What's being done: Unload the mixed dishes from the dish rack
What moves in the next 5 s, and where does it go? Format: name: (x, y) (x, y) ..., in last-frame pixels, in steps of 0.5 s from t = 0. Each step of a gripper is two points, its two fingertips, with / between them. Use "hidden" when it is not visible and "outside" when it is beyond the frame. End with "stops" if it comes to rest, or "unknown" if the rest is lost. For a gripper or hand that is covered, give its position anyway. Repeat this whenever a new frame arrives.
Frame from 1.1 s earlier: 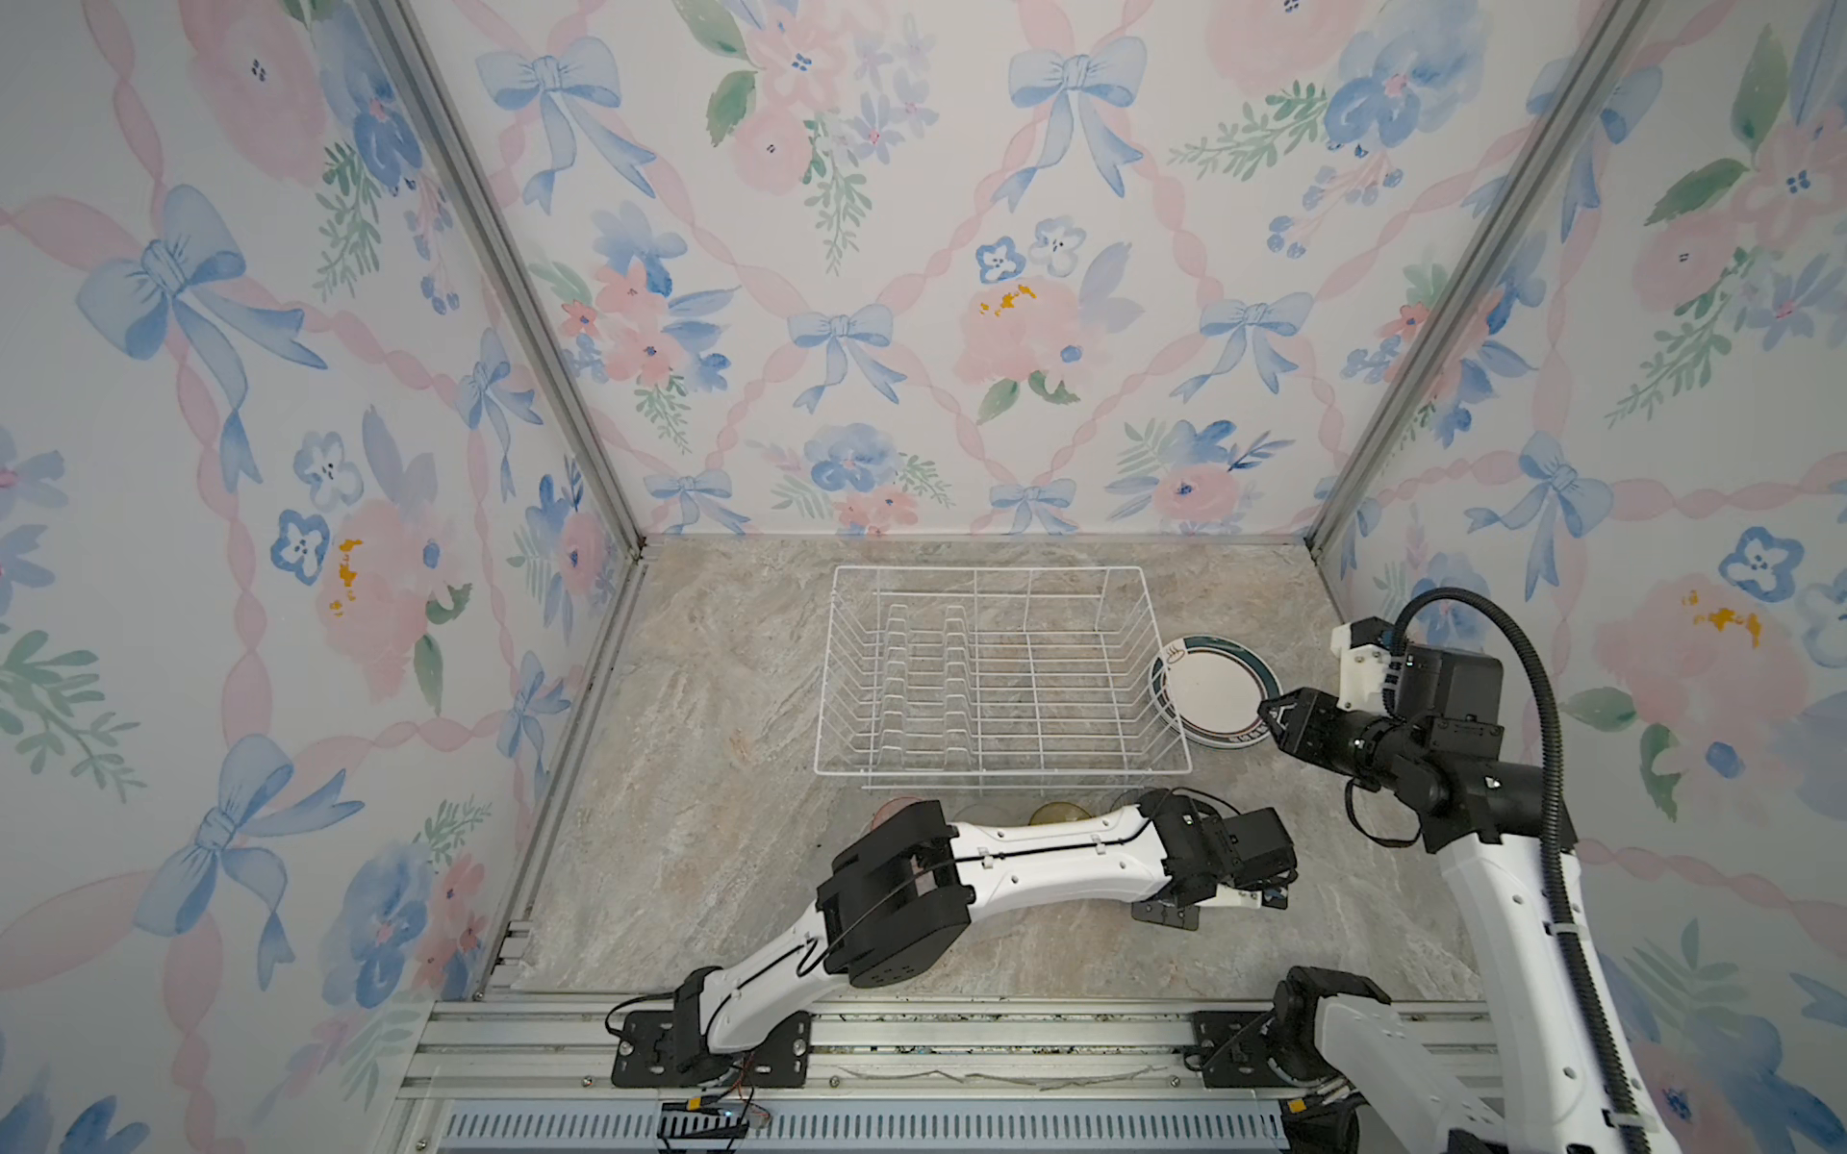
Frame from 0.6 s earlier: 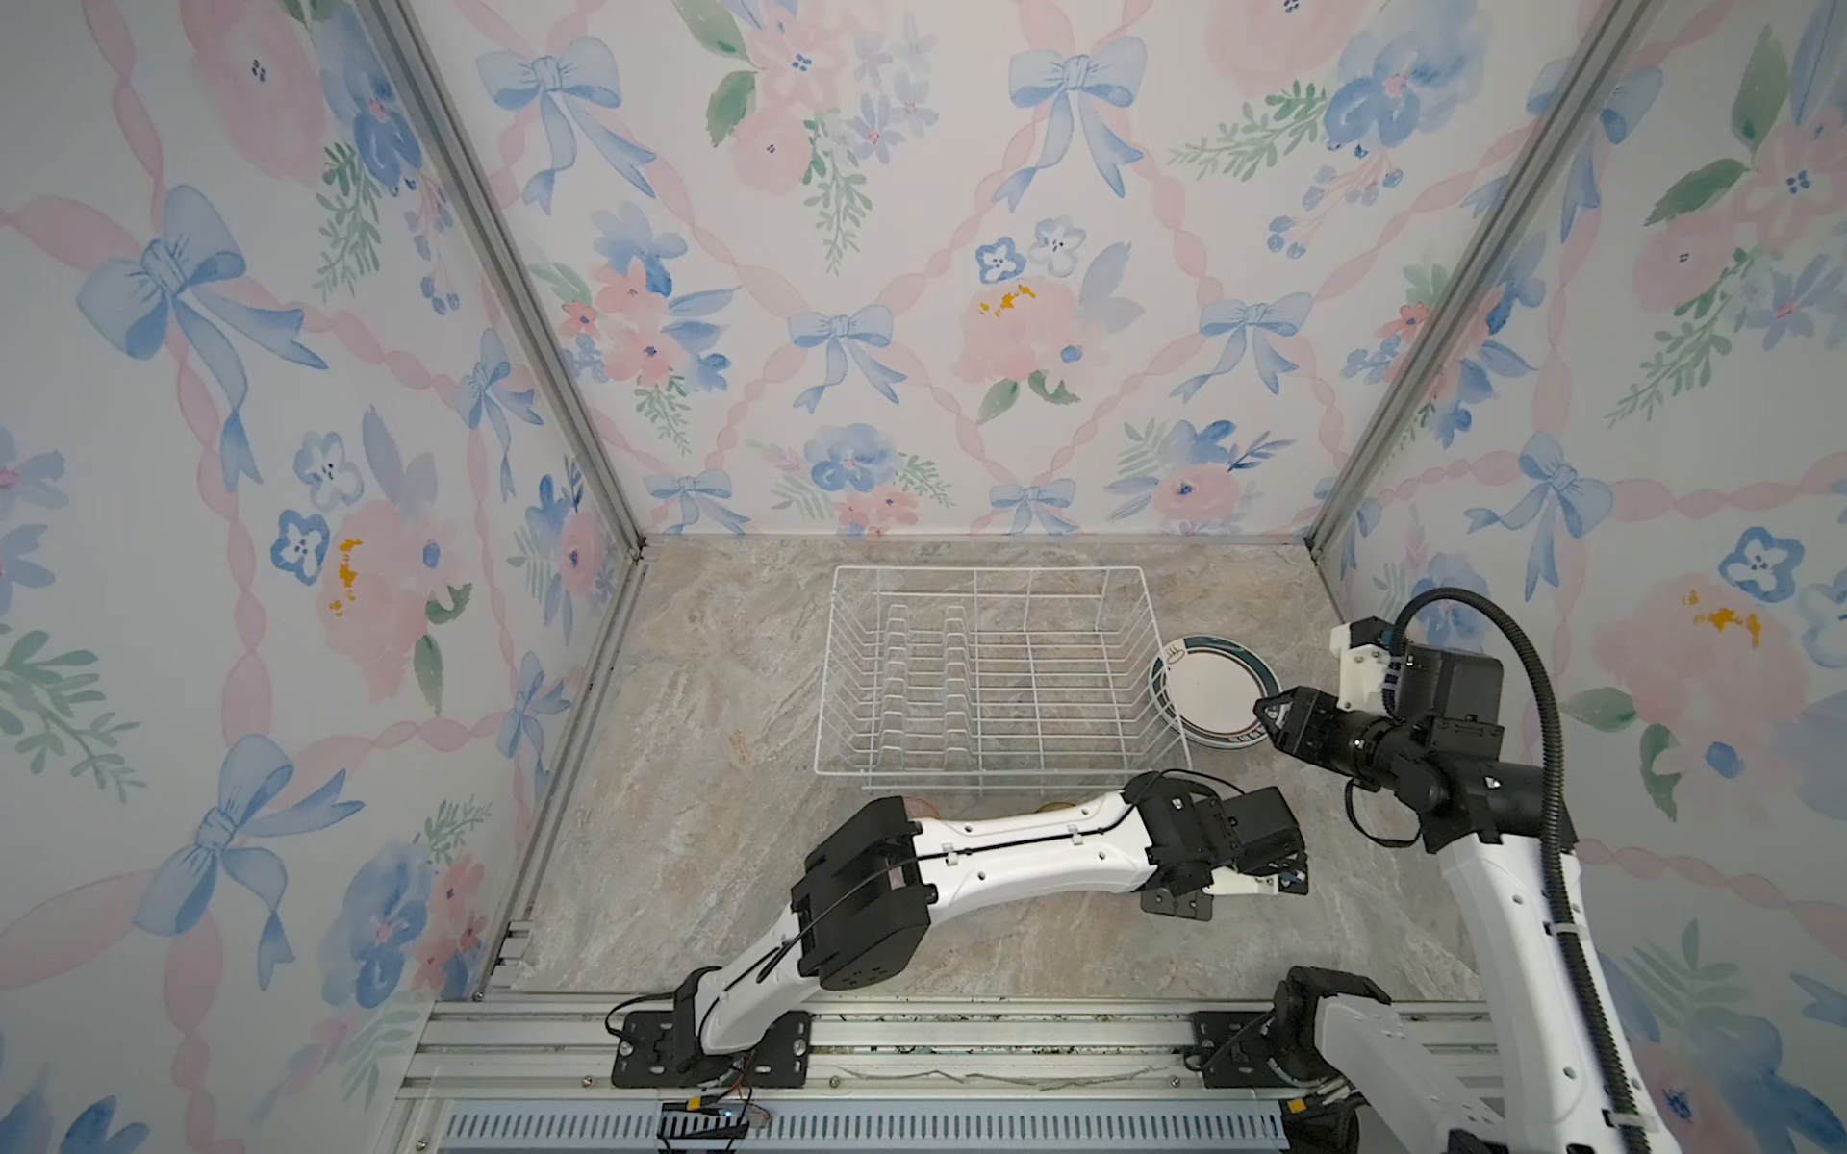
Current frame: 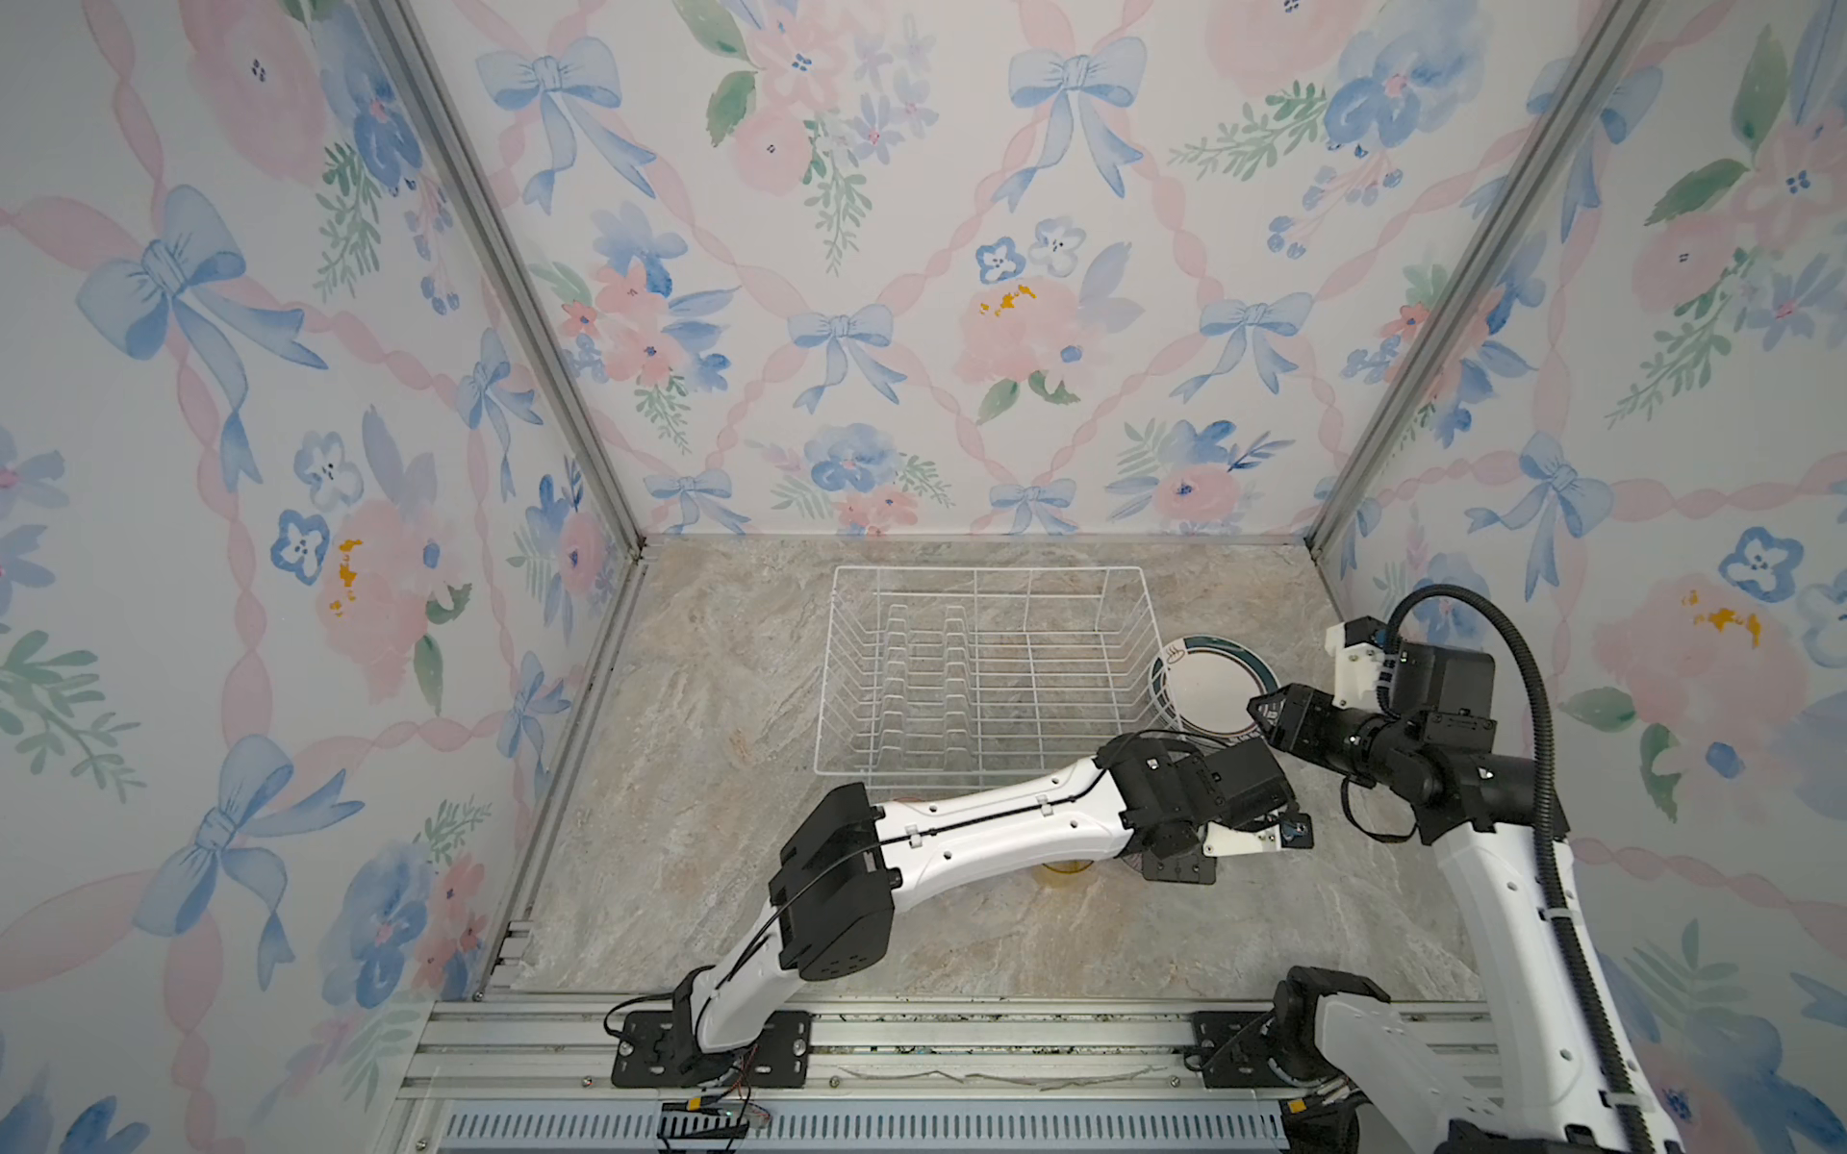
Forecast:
robot's left gripper: (1185, 819)/(1187, 847) (1132, 668)/(1145, 697) (738, 623)/(834, 640) (659, 702)/(740, 684) (705, 715)/(778, 709) stops
robot's right gripper: (1251, 705)/(1285, 717) (1249, 703)/(1285, 717) (1253, 696)/(1295, 712) (1277, 697)/(1336, 718) (1273, 702)/(1337, 724) (1227, 718)/(1290, 731) (1199, 705)/(1262, 710) stops

